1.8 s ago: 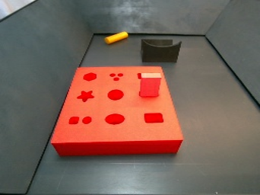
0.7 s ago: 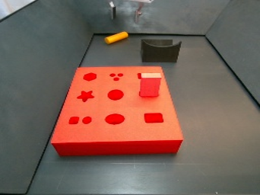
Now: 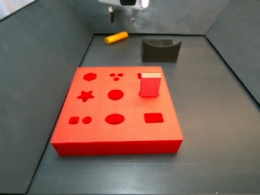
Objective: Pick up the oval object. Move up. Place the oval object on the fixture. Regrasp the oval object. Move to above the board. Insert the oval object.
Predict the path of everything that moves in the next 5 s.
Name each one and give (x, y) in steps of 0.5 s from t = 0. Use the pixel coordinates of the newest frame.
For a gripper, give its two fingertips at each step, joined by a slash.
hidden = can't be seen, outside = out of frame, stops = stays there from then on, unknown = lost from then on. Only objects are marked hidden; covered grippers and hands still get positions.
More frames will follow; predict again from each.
yellow oval peg: (116, 38) (116, 38) (116, 38) (116, 38) (116, 38) (116, 38) (117, 37) (117, 37) (118, 33) (118, 26) (118, 19)
gripper: (131, 28)/(114, 23) (129, 30)/(114, 25) (129, 36)/(114, 31) (123, 41)/(109, 35) (121, 43)/(107, 38) (120, 44)/(106, 39) (117, 42)/(110, 40) (117, 42)/(111, 39) (118, 39)/(112, 37) (118, 31)/(111, 28) (118, 23)/(112, 22)

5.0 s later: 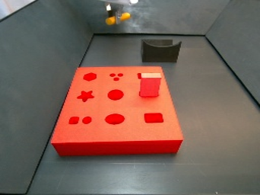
yellow oval peg: (118, 19) (117, 9) (118, 1) (127, 3) (136, 5) (145, 5) (155, 2) (161, 4) (162, 8) (160, 27) (160, 40)
gripper: (118, 23)/(112, 22) (118, 14)/(111, 13) (117, 2)/(110, 1) (125, 4)/(115, 3) (140, 14)/(128, 14) (153, 10)/(141, 11) (163, 5)/(150, 6) (170, 5)/(157, 5) (172, 8)/(159, 9) (169, 28)/(157, 28) (168, 45)/(157, 45)

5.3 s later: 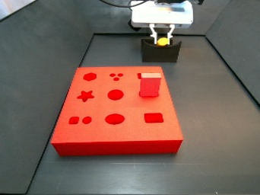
gripper: (168, 46)/(157, 46) (177, 37)/(153, 37) (182, 18)/(155, 17) (187, 2)/outside (187, 2)/outside (185, 2)/outside (184, 0)/outside outside outside (179, 2)/(151, 0) (174, 22)/(149, 22)

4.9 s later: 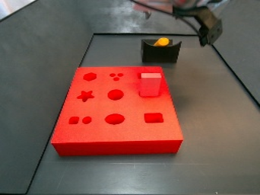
yellow oval peg: (159, 48) (159, 48) (159, 48) (160, 45) (168, 26) (173, 4) hidden hidden hidden hidden hidden
gripper: (175, 18)/(149, 18) (172, 34)/(148, 34) (172, 43)/(149, 44) (166, 43)/(156, 43) (174, 27)/(163, 25) (180, 5)/(168, 2) outside outside outside outside outside

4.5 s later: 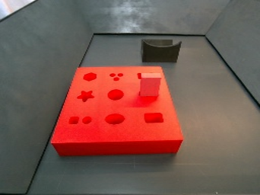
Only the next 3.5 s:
yellow oval peg: hidden hidden hidden (115, 28) (119, 70) (113, 91) (112, 96) (112, 102)
gripper: outside outside outside (132, 21)/(103, 20) (138, 67)/(114, 66) (126, 85)/(104, 84) (125, 91)/(104, 90) (124, 100)/(104, 99)

